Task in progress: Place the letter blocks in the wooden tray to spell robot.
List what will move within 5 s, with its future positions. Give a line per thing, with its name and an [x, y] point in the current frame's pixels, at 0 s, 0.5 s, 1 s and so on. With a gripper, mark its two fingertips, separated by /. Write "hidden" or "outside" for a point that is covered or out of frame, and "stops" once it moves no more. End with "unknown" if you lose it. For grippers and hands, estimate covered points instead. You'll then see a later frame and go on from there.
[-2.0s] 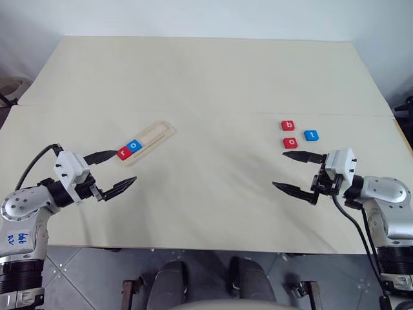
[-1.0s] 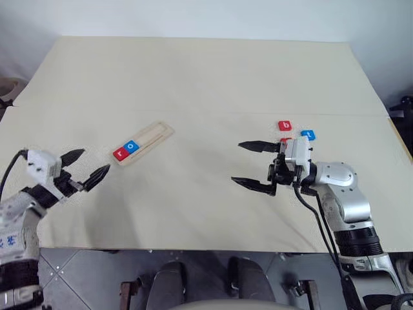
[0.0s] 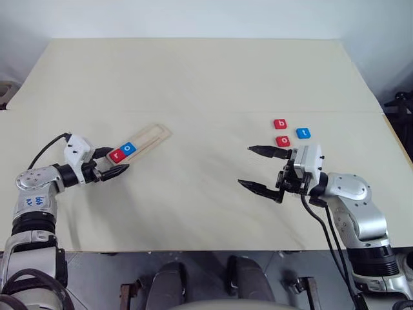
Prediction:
wooden tray: [139, 146] [219, 165] [234, 179] [232, 178] [231, 178] [227, 177] [229, 177] [229, 177] [226, 177] stops
red letter r block: [117, 156] [192, 165] [208, 175] [206, 174] [205, 174] [201, 174] [203, 174] [202, 174] stops
blue letter o block: [128, 149] [205, 163] [221, 176] [219, 174] [219, 175] [215, 174] [216, 174] [216, 174] [214, 174] stops
red letter b block: [280, 124] [288, 126] [289, 127] [288, 126] [286, 126] [281, 124] [284, 124] [283, 123] [280, 122] stops
red letter o block: [283, 141] [290, 143] [291, 144] [290, 143] [289, 143] [284, 141] [286, 141] [286, 141] [283, 140] stops
blue letter t block: [303, 133] [310, 136] [312, 136] [311, 136] [310, 136] [304, 134] [307, 134] [307, 133] [303, 132] hidden hidden
left gripper: [114, 149]/[130, 165] [194, 156]/[198, 179] [211, 165]/[211, 190] [214, 155]/[214, 183] [148, 145]/[158, 174] [148, 155]/[162, 183] [153, 152]/[169, 179] [156, 150]/[172, 177] [157, 149]/[174, 176] [158, 147]/[175, 174] [160, 146]/[176, 173]
right gripper: [248, 148]/[237, 180] [303, 172]/[288, 201] [317, 181]/[299, 208] [317, 181]/[297, 206] [339, 177]/[312, 194] [337, 149]/[308, 163] [313, 130]/[289, 141] [302, 124]/[282, 132] [298, 123]/[279, 130] [288, 119]/[273, 125] [282, 119]/[270, 125]

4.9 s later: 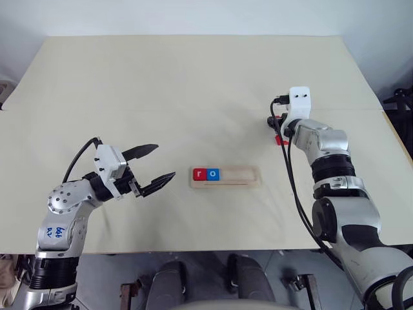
red letter b block: [278, 121] [282, 141] [285, 160] [288, 176] [289, 177] [280, 177] [258, 176] [237, 175] [227, 174] stops
left gripper: [159, 145]/[176, 172] [164, 148]/[178, 176] [169, 150]/[181, 179] [176, 153]/[185, 185] [178, 157]/[186, 189] stops
right gripper: [281, 116]/[268, 120] [286, 132]/[274, 144] [291, 149]/[280, 168] [297, 154]/[291, 180] [290, 165]/[289, 183] [278, 170]/[278, 183] [256, 167]/[257, 183] [235, 164]/[236, 182] [231, 165]/[232, 185] [232, 172]/[232, 183] [233, 176]/[232, 180]

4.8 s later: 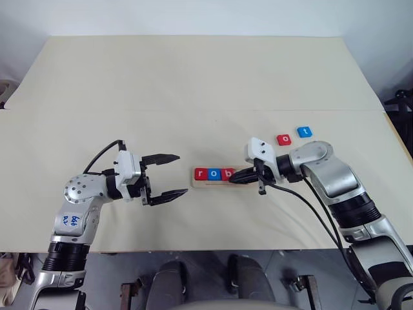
red letter o block: [284, 139] hidden hidden [289, 142] [286, 141] [287, 141] [287, 141] [287, 141] [288, 141] [286, 166] [285, 183]
left gripper: [180, 157]/[188, 189] [181, 157]/[189, 189] [180, 157]/[189, 189] [179, 155]/[187, 185] [181, 152]/[189, 183] [183, 151]/[192, 181] [185, 149]/[194, 180] [184, 149]/[194, 180] [183, 149]/[194, 180] [191, 150]/[198, 182] [195, 152]/[200, 184]
right gripper: [229, 178]/[228, 181] [239, 174]/[238, 178] [265, 170]/[261, 179] [315, 162]/[297, 177] [325, 150]/[301, 161] [320, 140]/[296, 152] [316, 130]/[291, 144] [303, 130]/[280, 143] [289, 134]/[274, 142] [290, 161]/[276, 166] [291, 178]/[277, 184]

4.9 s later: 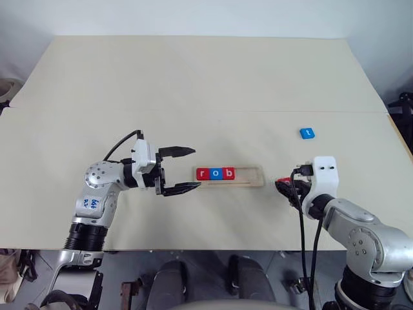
red letter o block: [285, 183] [286, 184] [286, 185] [271, 172] [256, 163] [244, 171] [243, 173] stops
blue letter t block: [307, 133] [308, 133] [308, 134] hidden hidden [307, 133] [308, 133] [309, 134] [309, 134] [308, 134] [306, 142]
left gripper: [196, 150]/[201, 183] [191, 158]/[196, 191] [189, 163]/[193, 198] [188, 162]/[193, 196] [187, 161]/[193, 194] [187, 161]/[194, 193] [186, 161]/[194, 192] [185, 158]/[194, 189] [186, 155]/[194, 185] [187, 152]/[196, 184] [190, 152]/[198, 184]
right gripper: [290, 179]/[275, 182] [293, 174]/[286, 190] [291, 171]/[292, 198] [276, 163]/[277, 182] [261, 157]/[262, 171] [247, 163]/[250, 179] [248, 156]/[251, 183] [298, 167]/[285, 187] [336, 168]/[310, 182] [326, 127]/[300, 137] [315, 133]/[294, 140]

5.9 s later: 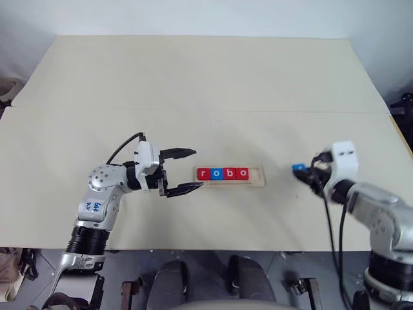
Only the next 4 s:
blue letter t block: [299, 169] [294, 175] [293, 180] [290, 176] [261, 164] [257, 171] [256, 172] stops
left gripper: [196, 152]/[203, 183] [195, 154]/[201, 185] [192, 156]/[198, 187] [189, 155]/[196, 187] [188, 154]/[196, 186] [188, 154]/[197, 186] [187, 154]/[197, 185] [187, 153]/[197, 185] [177, 159]/[187, 190]
right gripper: [306, 167]/[293, 170] [305, 163]/[294, 178] [301, 162]/[296, 184] [292, 170]/[291, 183] [263, 158]/[263, 172] [259, 164]/[260, 179] [266, 160]/[267, 181] [259, 171]/[259, 174] [270, 172]/[270, 179]

